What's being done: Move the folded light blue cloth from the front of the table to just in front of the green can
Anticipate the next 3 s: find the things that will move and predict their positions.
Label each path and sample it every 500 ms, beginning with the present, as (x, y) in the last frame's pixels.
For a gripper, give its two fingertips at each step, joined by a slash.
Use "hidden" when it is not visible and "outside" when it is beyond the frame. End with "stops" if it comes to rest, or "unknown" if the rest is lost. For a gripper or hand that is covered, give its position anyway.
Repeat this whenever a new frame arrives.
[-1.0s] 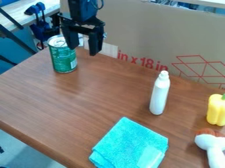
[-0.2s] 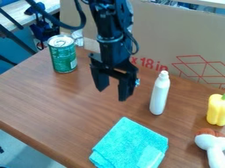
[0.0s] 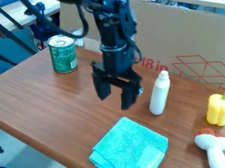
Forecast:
folded light blue cloth: (130, 149) (130, 149) (130, 149) (112, 134) (93, 118) (80, 108) (71, 103)
black robot gripper: (103, 100)/(124, 109) (121, 129)/(144, 142) (121, 146)/(144, 161) (97, 125)/(119, 138) (74, 105)/(94, 116) (50, 90)/(70, 98) (27, 79)/(47, 84)

